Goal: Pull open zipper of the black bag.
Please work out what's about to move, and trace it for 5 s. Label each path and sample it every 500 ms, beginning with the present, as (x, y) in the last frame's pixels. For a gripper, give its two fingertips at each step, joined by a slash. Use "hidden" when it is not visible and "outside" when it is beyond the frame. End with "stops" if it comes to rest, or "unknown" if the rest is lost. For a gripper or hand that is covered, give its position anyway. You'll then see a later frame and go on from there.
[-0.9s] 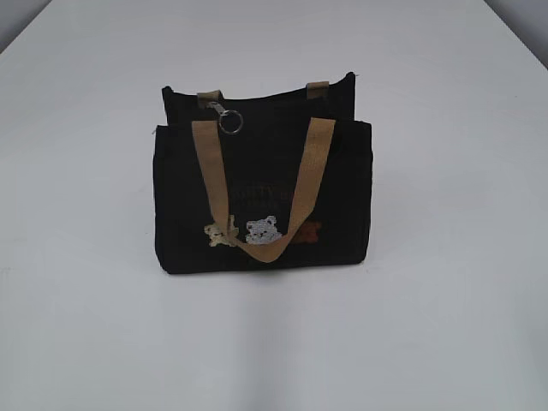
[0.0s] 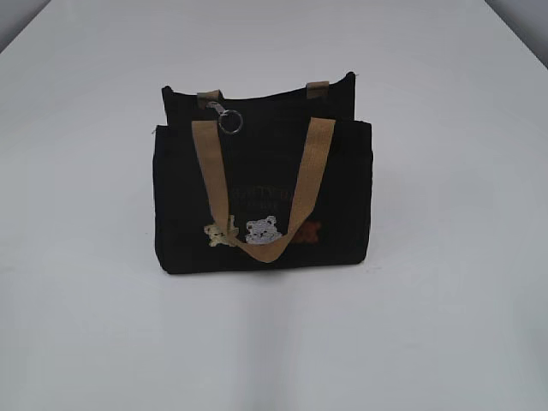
black tote bag with tan straps: (263, 180) (263, 180) (263, 180) (263, 180) (260, 180) (258, 180) (256, 180) (256, 180) (256, 180) (252, 180) (244, 180)
robot's left gripper: outside outside/(11, 124) (121, 168)/(139, 194) (185, 164)/(199, 189) (198, 173)/(200, 177) (193, 173)/(195, 177) (191, 173)/(194, 177) (192, 173)/(194, 177) (193, 172)/(195, 176) (192, 173)/(194, 176) (143, 170)/(173, 173)
robot's right gripper: outside outside outside outside (546, 280)/outside (327, 102)/(341, 78) (222, 118)/(231, 89) (227, 119)/(227, 119) (294, 80)/(294, 80) (356, 108)/(357, 108) (365, 126)/(391, 122)

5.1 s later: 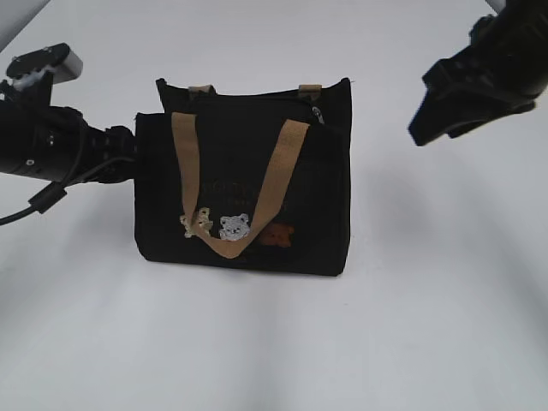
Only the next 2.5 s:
robot's left gripper: (135, 170)/(166, 169) (78, 219)/(106, 215) outside outside stops
robot's right gripper: (402, 136)/(431, 130) outside outside outside stops

